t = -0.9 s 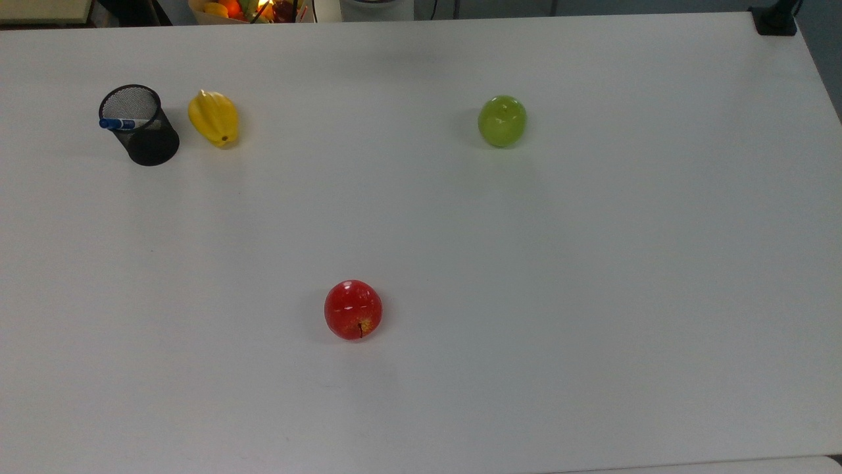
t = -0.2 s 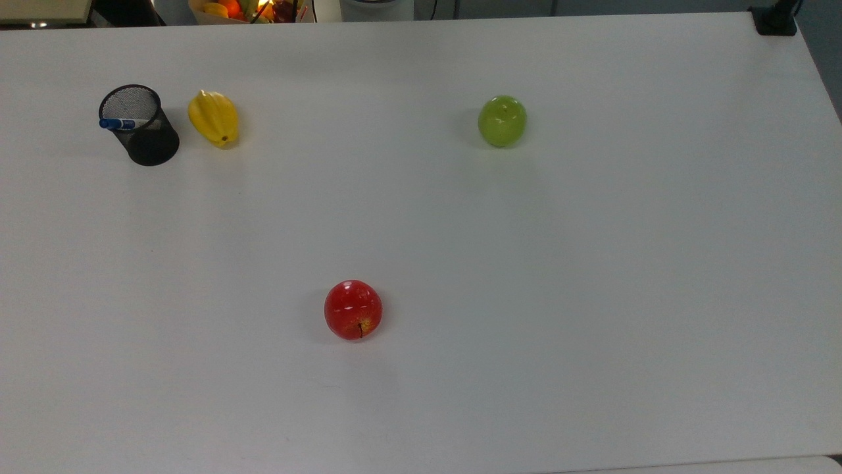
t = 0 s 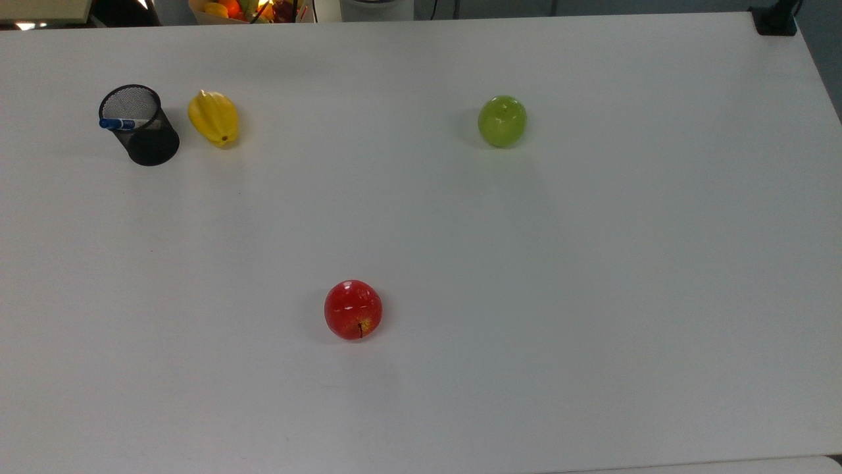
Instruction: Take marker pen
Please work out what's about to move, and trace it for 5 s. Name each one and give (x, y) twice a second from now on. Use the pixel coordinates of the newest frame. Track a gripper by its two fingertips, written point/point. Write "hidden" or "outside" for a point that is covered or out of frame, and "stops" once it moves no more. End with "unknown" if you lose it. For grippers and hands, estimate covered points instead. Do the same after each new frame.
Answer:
blue and white marker pen: (133, 125) (133, 125) (133, 125) (133, 125) (133, 125) (133, 125) (133, 125) (124, 119) (113, 58) hidden hidden
gripper: outside (74, 30)/(130, 52) (63, 66)/(118, 83) (65, 99)/(113, 115) (79, 112)/(118, 125) (91, 120)/(117, 128) (102, 125)/(116, 130) (90, 120)/(102, 124) (77, 46)/(89, 50) outside (283, 10)/(296, 8)

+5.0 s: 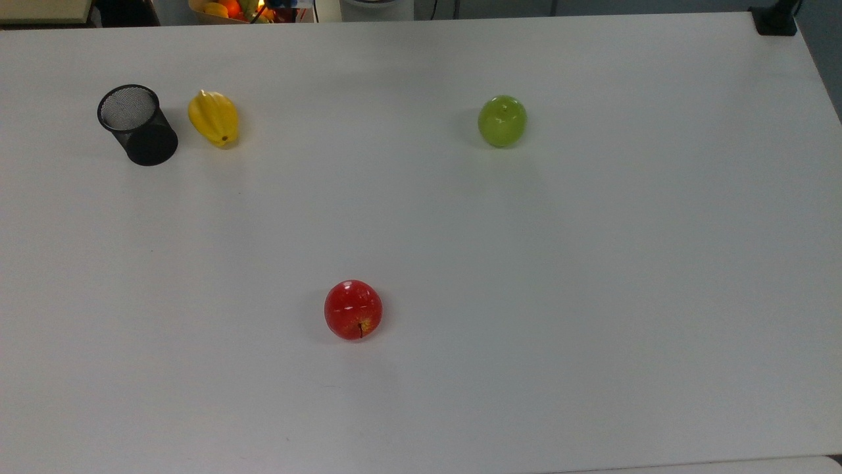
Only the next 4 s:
blue and white marker pen: hidden (341, 32) (361, 77) (371, 96) (376, 116) (374, 130) (370, 138) stops
gripper: (275, 7)/(288, 6) (325, 49)/(337, 47) (353, 106)/(365, 105) (363, 121)/(374, 120) (366, 141)/(378, 141) (362, 154)/(382, 155) (339, 150)/(394, 153) (304, 114)/(366, 121) (269, 38)/(334, 48)

